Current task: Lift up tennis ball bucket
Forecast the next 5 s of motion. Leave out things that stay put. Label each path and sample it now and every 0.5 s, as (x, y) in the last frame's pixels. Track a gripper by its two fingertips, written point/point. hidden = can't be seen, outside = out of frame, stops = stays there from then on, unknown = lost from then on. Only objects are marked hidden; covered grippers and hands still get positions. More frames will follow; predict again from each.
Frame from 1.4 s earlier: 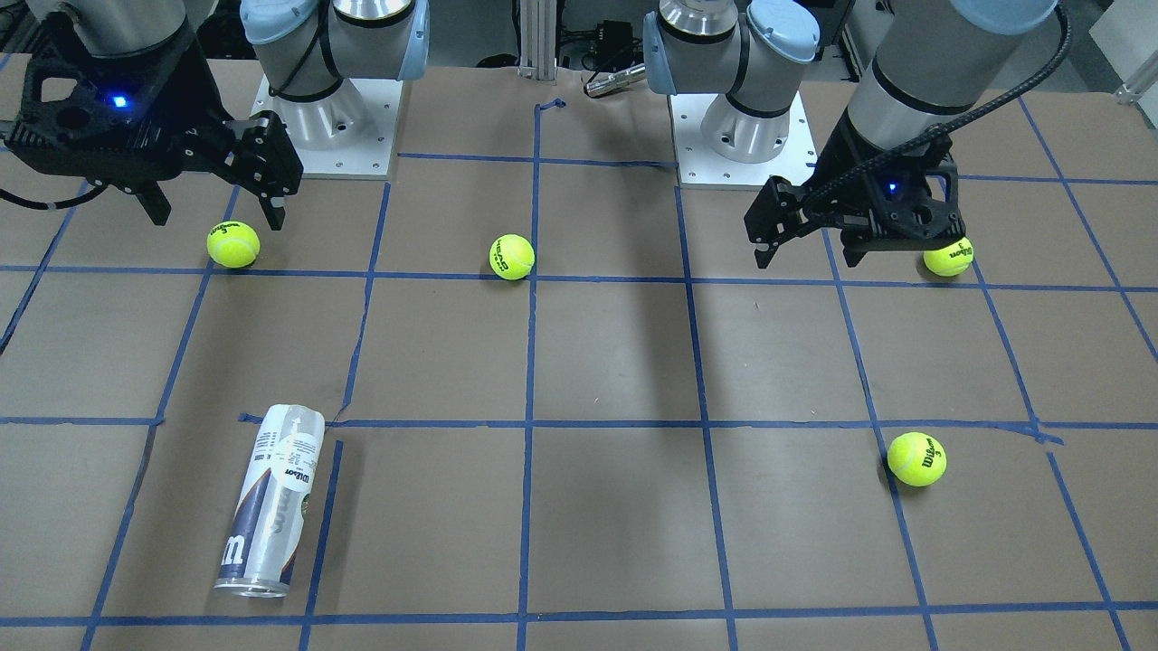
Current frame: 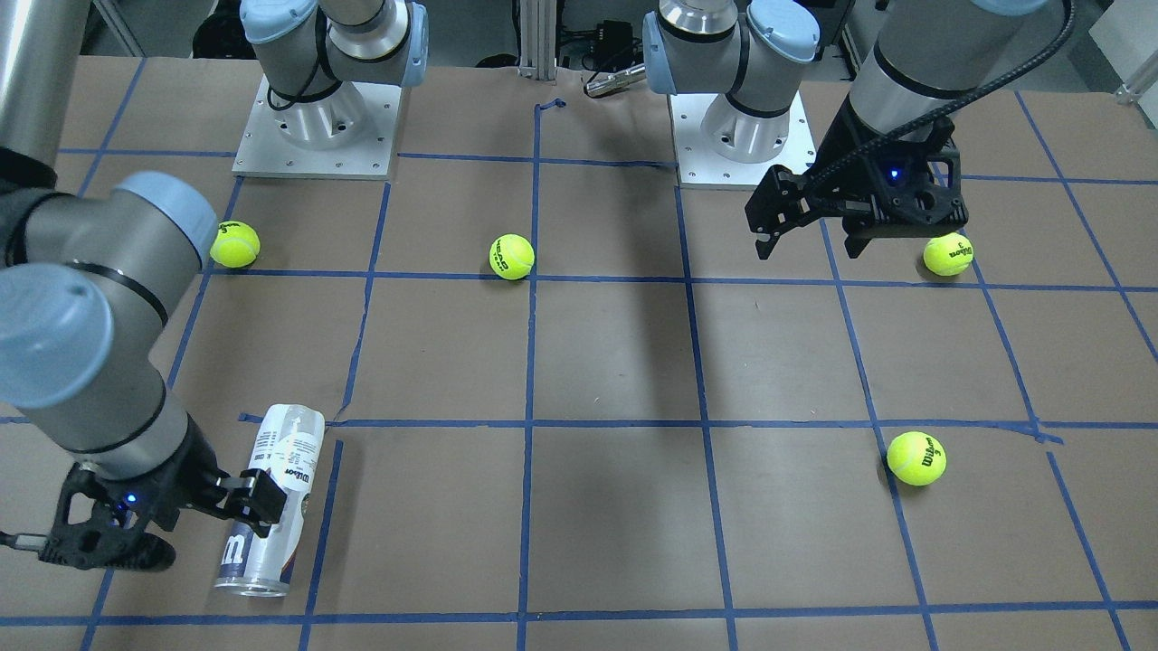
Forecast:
white and blue tennis ball can: (271, 499) (271, 499) (271, 499) (307, 483) (377, 450) (447, 418) (482, 430) (518, 443) (546, 450) (551, 443) (562, 443)
robot's right gripper: (260, 522)/(173, 516) (289, 574)/(210, 569) (300, 581)/(224, 577) (294, 579)/(233, 575) (358, 550)/(290, 555) (514, 464)/(458, 494) (567, 436)/(545, 486) (613, 427)/(614, 478) (627, 418)/(627, 469) (640, 407)/(638, 459) (626, 404)/(621, 466)

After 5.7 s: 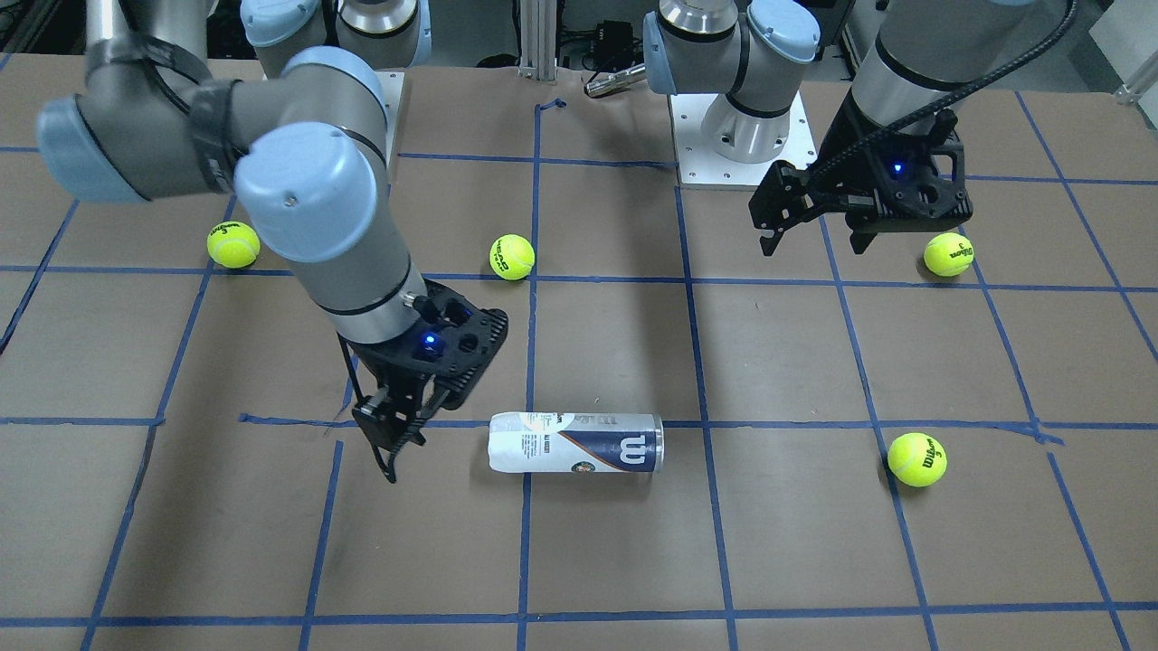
white and blue tennis ball can: (575, 443) (575, 443) (575, 443) (575, 443) (575, 443) (575, 443) (575, 443) (575, 443) (574, 443) (603, 449) (676, 464)
robot's left gripper: (851, 248)/(769, 250) (849, 255)/(767, 257) (834, 282)/(754, 277) (797, 350)/(723, 338) (753, 407)/(686, 395) (721, 438)/(661, 427) (694, 453)/(639, 443) (669, 445)/(619, 435) (647, 439)/(618, 434) (656, 444)/(640, 445) (706, 462)/(703, 463)
robot's right gripper: (468, 366)/(424, 435) (395, 258)/(319, 314) (351, 224)/(252, 255) (338, 217)/(234, 228) (319, 207)/(216, 206) (304, 207)/(206, 192) stops

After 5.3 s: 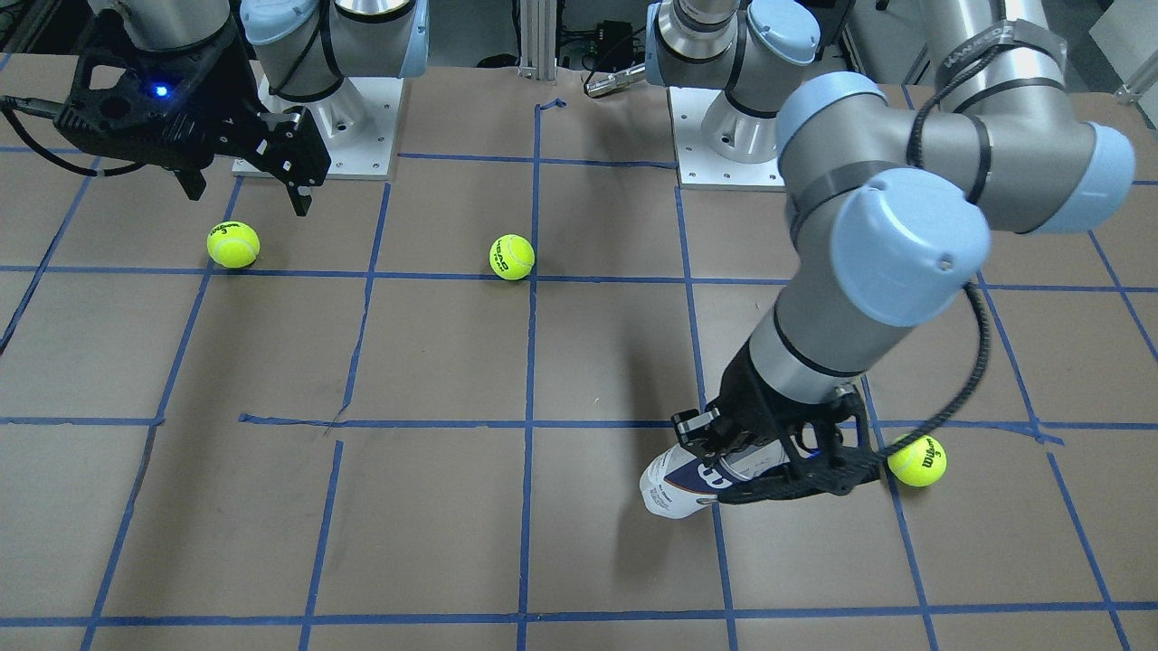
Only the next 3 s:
white and blue tennis ball can: (715, 472) (686, 471) (657, 471) (636, 470) stops
robot's left gripper: (714, 459)/(709, 460) (681, 469)/(676, 470) (632, 465)/(627, 465) (643, 444)/(610, 444) (704, 381)/(612, 379) (853, 321)/(758, 321) (882, 257)/(790, 254)
robot's right gripper: (302, 209)/(204, 194) (301, 209)/(204, 194) (300, 209)/(203, 193) (300, 208)/(203, 193) (299, 205)/(200, 190) (294, 207)/(192, 193) (303, 239)/(199, 230)

